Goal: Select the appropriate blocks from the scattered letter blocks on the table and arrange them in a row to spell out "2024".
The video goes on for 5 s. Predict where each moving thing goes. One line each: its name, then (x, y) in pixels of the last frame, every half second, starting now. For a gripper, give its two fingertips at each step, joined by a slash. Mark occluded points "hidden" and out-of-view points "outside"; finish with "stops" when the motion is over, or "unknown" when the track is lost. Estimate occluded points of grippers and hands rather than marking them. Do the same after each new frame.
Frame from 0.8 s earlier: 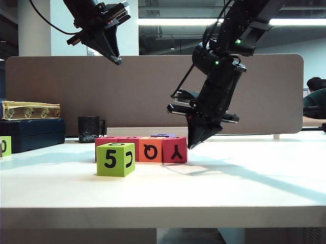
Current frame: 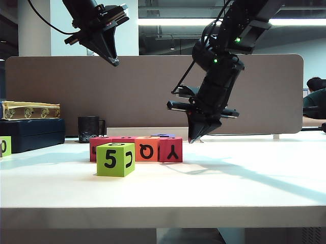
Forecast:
robot's left gripper: (116, 66)/(117, 65) (99, 56)/(100, 55) (98, 47)/(98, 46) (93, 12)/(94, 12) outside outside outside outside outside outside outside
robot's right gripper: (189, 144)/(190, 144) (193, 113)/(194, 113) (193, 53)/(193, 53) (194, 31)/(195, 31) outside outside outside outside outside outside outside

